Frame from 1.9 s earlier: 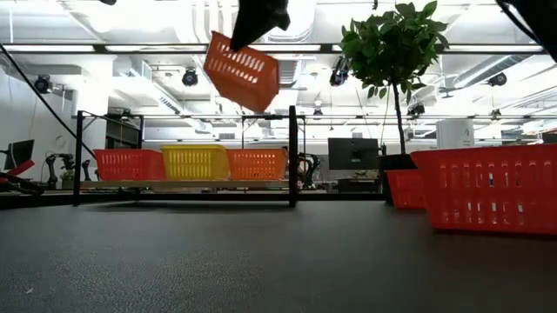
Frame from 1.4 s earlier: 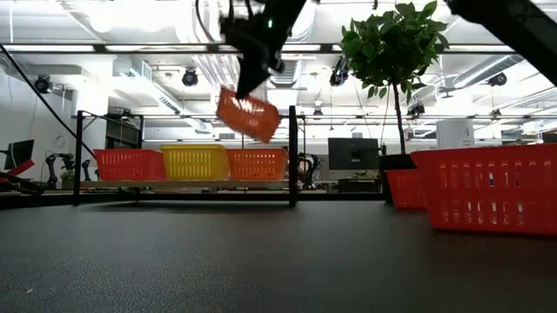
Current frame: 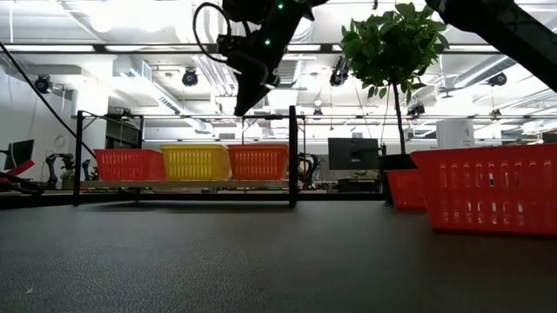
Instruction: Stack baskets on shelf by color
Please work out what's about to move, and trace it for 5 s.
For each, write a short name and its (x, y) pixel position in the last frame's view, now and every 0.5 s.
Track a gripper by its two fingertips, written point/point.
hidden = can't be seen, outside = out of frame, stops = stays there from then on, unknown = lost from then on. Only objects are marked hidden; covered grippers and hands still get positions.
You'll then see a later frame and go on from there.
right gripper: (238, 116)/(235, 113) (226, 133)/(224, 130) (230, 143)/(227, 140) (236, 127)/(233, 125) (261, 103)/(258, 100) (284, 82)/(280, 79) (293, 76)/(289, 71) (301, 70)/(296, 65) (299, 69)/(295, 63) (299, 68)/(295, 63) (303, 72)/(299, 67)

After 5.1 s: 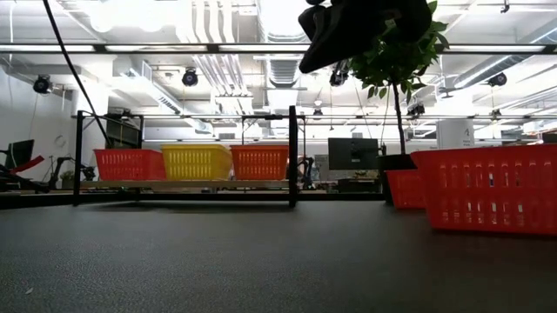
yellow plastic basket: hidden hidden (59, 71) (174, 61) (184, 79) (194, 96) (194, 111) (192, 126) (195, 132) (195, 147) (193, 157)
left gripper: outside outside outside (170, 37)/(174, 34) (182, 63)/(185, 61) (194, 90)/(196, 88) (196, 107)/(198, 105) (196, 122)/(198, 119) (199, 128)/(202, 126) (198, 120)/(203, 118) (193, 126)/(197, 124)
right gripper: (305, 73)/(300, 68) (324, 71)/(320, 67) (341, 71)/(337, 67) (343, 75)/(340, 71) (344, 77)/(340, 72) (345, 78)/(341, 74) (346, 79)/(342, 75) (347, 80)/(343, 76) stops

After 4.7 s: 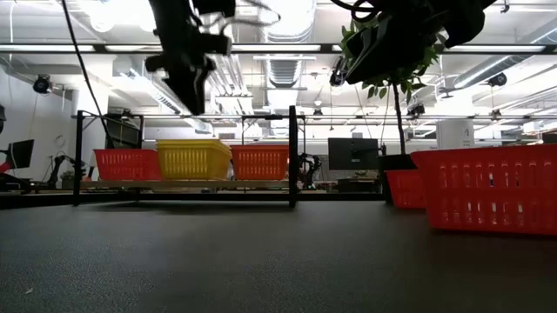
red plastic basket: (421, 190) (421, 190) (421, 190) (421, 190) (421, 190) (421, 190) (420, 189) (419, 189) (387, 183) (331, 171) (304, 170)
left gripper: (196, 115)/(202, 113) (190, 134)/(194, 132) (187, 148)/(189, 145) (197, 144)/(199, 142) (212, 70)/(211, 67) (204, 12)/(203, 7) outside outside outside outside outside
right gripper: (350, 83)/(346, 79) (348, 83)/(343, 79) (346, 83)/(342, 78) (347, 84)/(343, 80) (359, 82)/(353, 77) (417, 112)/(401, 106) (425, 152)/(417, 149) (417, 177)/(412, 174) (378, 180)/(375, 176) (321, 162)/(318, 158) (308, 127)/(297, 121)

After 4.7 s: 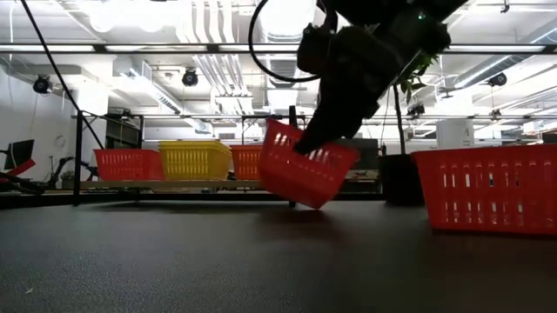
red plastic basket: (307, 164) (302, 174) (296, 184) (292, 190) (292, 190) (293, 189) (293, 188) (284, 165) (216, 95) (140, 93) (136, 113)
left gripper: outside outside outside (287, 74)/(275, 70) (317, 111)/(292, 107) (313, 130)/(282, 124) (314, 156)/(297, 151) (302, 152)/(297, 148) (222, 81)/(221, 77) (141, 89)/(143, 86) (140, 113)/(141, 109)
right gripper: (299, 154)/(295, 149) (314, 108)/(298, 102) (329, 63)/(302, 56) (351, 32)/(320, 21) (379, 28)/(354, 11) (387, 37)/(363, 23) (387, 39)/(363, 24) (387, 40)/(363, 25) (387, 39)/(362, 24) (385, 36)/(360, 20) (383, 31)/(357, 15)

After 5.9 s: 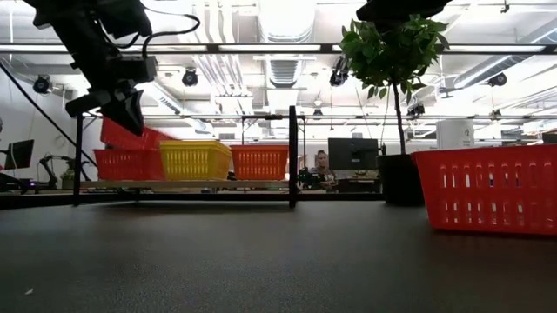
red plastic basket: (137, 139) (130, 158) stops
left gripper: (139, 135)/(142, 131) (139, 126)/(145, 121) (135, 129)/(141, 124) (103, 159)/(106, 157) (122, 148)/(124, 145) (193, 68)/(192, 65) (202, 10)/(198, 10) (213, 0)/(208, 0) (230, 0)/(223, 0) (239, 0)/(232, 0) outside
right gripper: (383, 30)/(357, 15) (383, 30)/(357, 15) (383, 31)/(356, 15) (382, 30)/(355, 13) (382, 29)/(355, 13) (381, 27)/(354, 10) (379, 22)/(356, 2) (382, 22)/(361, 0) (386, 24)/(367, 0) (400, 31)/(377, 6) (429, 45)/(396, 20)

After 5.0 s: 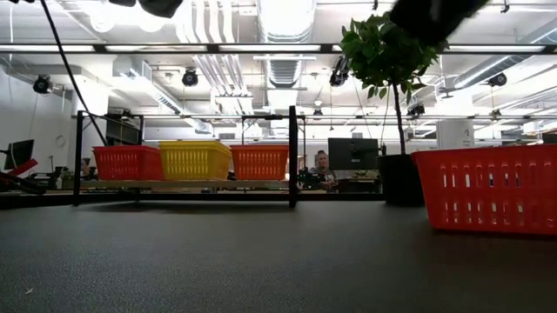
red plastic basket: (496, 189) (496, 189) (496, 189) (479, 189) (449, 165) (415, 151) (372, 148) (312, 135) (279, 110) (248, 83) (230, 68)
right gripper: (429, 45)/(396, 20) (506, 105)/(463, 106) (518, 159)/(487, 162) (500, 174)/(492, 170) (472, 143)/(465, 139) (442, 122)/(435, 118) (407, 121)/(401, 117) (343, 111)/(339, 106) (300, 86)/(296, 82) (256, 68)/(254, 64) (231, 57)/(228, 54)

